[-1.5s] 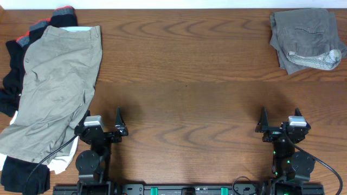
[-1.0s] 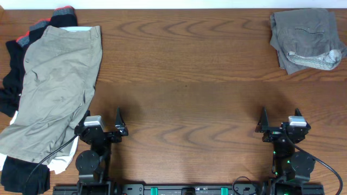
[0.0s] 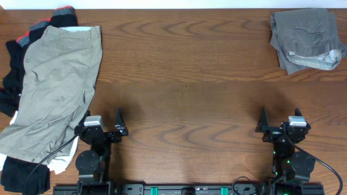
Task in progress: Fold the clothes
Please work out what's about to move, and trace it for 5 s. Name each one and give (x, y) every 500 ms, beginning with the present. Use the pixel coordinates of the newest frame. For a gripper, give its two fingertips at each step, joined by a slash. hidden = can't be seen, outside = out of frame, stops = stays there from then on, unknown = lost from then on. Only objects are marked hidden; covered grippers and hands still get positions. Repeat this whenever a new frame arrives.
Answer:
robot's left gripper: (91, 111)/(119, 108) (91, 111)/(119, 108) (91, 111)/(119, 108) (91, 111)/(119, 108) (92, 110)/(120, 108) (91, 103)/(120, 101) (87, 73)/(116, 69) (87, 50)/(113, 49) (48, 58)/(73, 48) (26, 75)/(49, 62) (35, 76)/(40, 73)
robot's right gripper: (264, 108)/(295, 109) (264, 108)/(295, 109) (264, 108)/(295, 109) (264, 108)/(295, 109) (259, 107)/(290, 106) (257, 106)/(289, 103) (258, 79)/(288, 73) (238, 56)/(260, 52) (225, 55)/(244, 50) (223, 61)/(241, 57) (221, 62)/(239, 57)

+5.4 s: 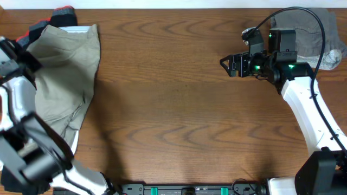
khaki shorts: (56, 92) (56, 92) (56, 92) (56, 92) (59, 89) (89, 86) (122, 86) (127, 86) (129, 87) stops
robot's left gripper: (21, 61)/(24, 59) (34, 50)/(44, 44) (24, 77)/(42, 66) (36, 76)/(37, 76) (71, 43)/(72, 42) (166, 49)/(167, 49) (201, 70)/(213, 74) (131, 35)/(156, 31) (84, 60)/(107, 48) stops
robot's right gripper: (221, 62)/(239, 57) (221, 62)/(239, 58) (221, 62)/(239, 58) (221, 60)/(239, 57) (221, 58)/(239, 55) (245, 49)/(260, 50) (256, 48)/(270, 50) (246, 49)/(261, 50) (184, 76)/(197, 64) (175, 82)/(183, 73) (182, 84)/(182, 84)

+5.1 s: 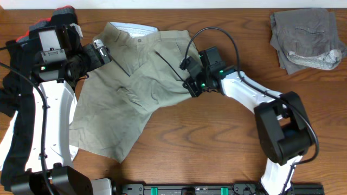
khaki shorts: (130, 88) (151, 97) (158, 99) (159, 99) (159, 99) (160, 99) (161, 100) stops
robot's right gripper: (185, 86)/(185, 86) (217, 99)/(218, 99) (208, 100)/(222, 96) (198, 88)/(208, 84) (206, 81)/(206, 81) (209, 110)/(209, 110) (188, 138)/(188, 138) (179, 121)/(187, 117) (208, 56)/(221, 55) (209, 59)/(220, 59) (204, 63)/(211, 63)

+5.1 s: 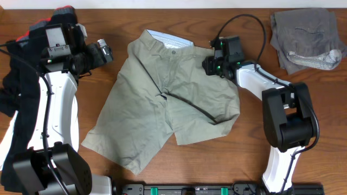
khaki shorts: (163, 100) (163, 100) (163, 100) (163, 100) (163, 100) (163, 100) (163, 100) (163, 100) (163, 100) (176, 97) (197, 93)
robot's left gripper: (88, 60)/(111, 50) (88, 60)/(111, 50) (88, 60)/(111, 50) (95, 62)/(117, 53) (96, 57)/(118, 48) (97, 58)/(119, 49) (98, 66)/(120, 57) (98, 69)/(120, 61) (98, 69)/(120, 61) (98, 68)/(120, 60) (108, 75)/(130, 67)
robot's right gripper: (203, 64)/(209, 64) (205, 65)/(205, 65) (240, 60)/(240, 60) (257, 75)/(257, 75) (233, 69)/(247, 72) (213, 63)/(227, 63) (205, 56)/(219, 55) (203, 64)/(216, 63) (212, 66)/(212, 66) (247, 68)/(247, 68) (267, 81)/(267, 81)

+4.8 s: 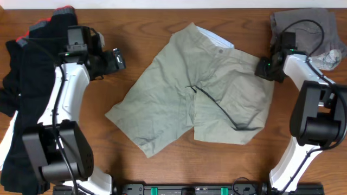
khaki shorts: (196, 93) (199, 93) (199, 92) (200, 91) (198, 86) (187, 74) (182, 71) (182, 71) (182, 71) (182, 72) (177, 72)
robot's left gripper: (103, 70)/(125, 62) (111, 88)/(134, 83) (113, 92)/(132, 91) (125, 95)/(129, 95) (130, 74)/(131, 74) (104, 30)/(124, 29) (123, 61)/(143, 59) (139, 89)/(159, 91) (144, 95)/(160, 100) (158, 108)/(158, 108) (142, 109)/(143, 109)
robot's right gripper: (263, 76)/(263, 76) (266, 57)/(281, 61) (257, 57)/(273, 59) (254, 55)/(273, 57) (255, 53)/(273, 56) (252, 56)/(269, 58) (246, 54)/(263, 56) (246, 54)/(263, 56) stops

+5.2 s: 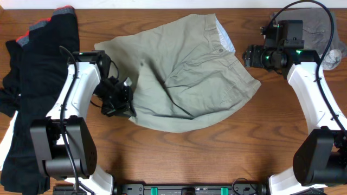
khaki shorts: (176, 73) (168, 77) (162, 83) (162, 83) (162, 83) (175, 82) (188, 80) stops
robot's left gripper: (135, 116)/(135, 116) (120, 133)/(120, 133) (96, 153)/(117, 132) (91, 116)/(109, 94) (89, 108)/(110, 89) (91, 107)/(111, 89) (94, 105)/(115, 90) (92, 108)/(116, 94) (105, 140)/(130, 126) (120, 148)/(141, 134) (125, 146)/(132, 126)
robot's right gripper: (243, 56)/(261, 58) (243, 58)/(261, 60) (242, 58)/(260, 60) (223, 61)/(239, 60) (217, 68)/(223, 67) (227, 71)/(227, 71) (253, 73)/(253, 73) (257, 62)/(280, 68) (260, 94)/(285, 101) (255, 108)/(270, 114) (261, 116)/(269, 126)

